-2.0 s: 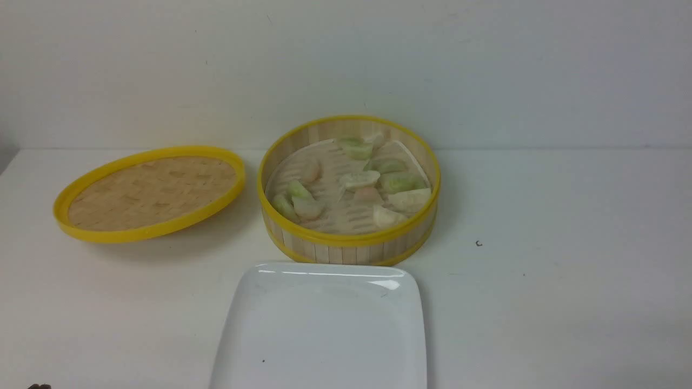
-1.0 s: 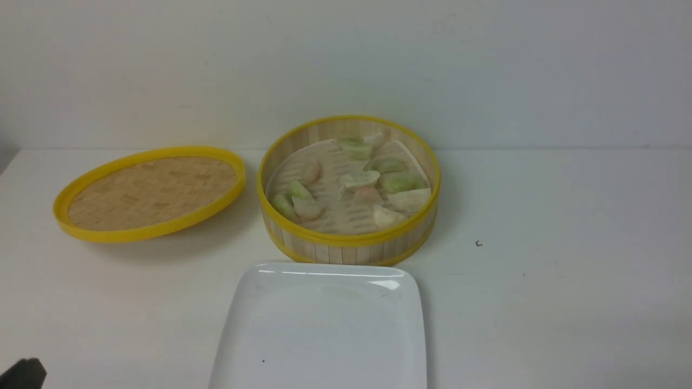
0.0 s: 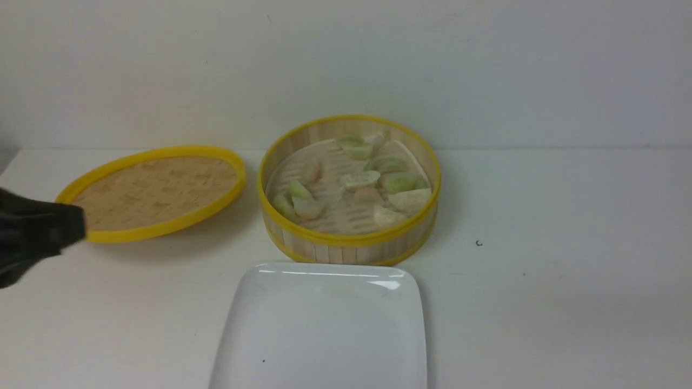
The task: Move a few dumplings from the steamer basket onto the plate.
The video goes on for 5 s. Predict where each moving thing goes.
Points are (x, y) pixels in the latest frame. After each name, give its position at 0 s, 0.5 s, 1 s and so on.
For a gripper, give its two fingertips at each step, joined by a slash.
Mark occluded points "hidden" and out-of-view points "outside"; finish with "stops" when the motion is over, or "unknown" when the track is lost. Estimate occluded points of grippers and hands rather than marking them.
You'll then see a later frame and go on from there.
pink and white dumpling: (307, 207) (307, 207) (307, 207) (307, 208) (306, 208) (305, 208) (310, 190) (315, 197) (304, 312) (284, 318) (280, 313)
green dumpling: (284, 207) (284, 207) (283, 207) (282, 206) (281, 205) (280, 205) (282, 205) (288, 207) hidden (308, 211) (308, 211)
robot's left gripper: (70, 220)/(71, 220) (254, 210)/(254, 210) (301, 183)/(315, 191) (297, 198)/(319, 211) (308, 185)/(308, 185) (305, 187)/(318, 195) (298, 200)/(312, 208) (308, 134)/(322, 138) (298, 327)/(316, 337) (287, 274)/(295, 277) (203, 262)/(203, 262)
robot's right gripper: outside (684, 309)/(684, 309) (681, 312)/(682, 312) (681, 316)/(682, 316) (680, 325)/(680, 325) (677, 331)/(677, 331) (677, 333)/(677, 333) (677, 332)/(677, 332) (674, 326)/(674, 326) (558, 217)/(558, 217) (389, 193)/(401, 183)

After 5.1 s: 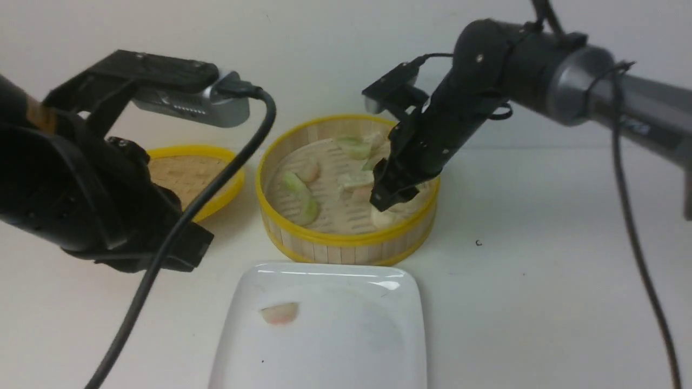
white dumpling: (387, 217) (386, 248) (385, 278) (359, 319) (324, 338) (318, 338) stops
robot's left gripper: (191, 256)/(191, 256) (82, 226)/(82, 226) (48, 223)/(48, 223) (44, 221)/(44, 221) (44, 222)/(44, 222) (52, 224)/(52, 224) (127, 198)/(127, 198) (35, 306)/(35, 306) (32, 359)/(32, 359) (46, 374)/(46, 374) outside
robot's right gripper: (378, 202)/(393, 187) (374, 222)/(385, 209) (368, 138)/(380, 130) (339, 331)/(351, 321) (313, 265)/(339, 253) (665, 110)/(665, 110) outside outside stops

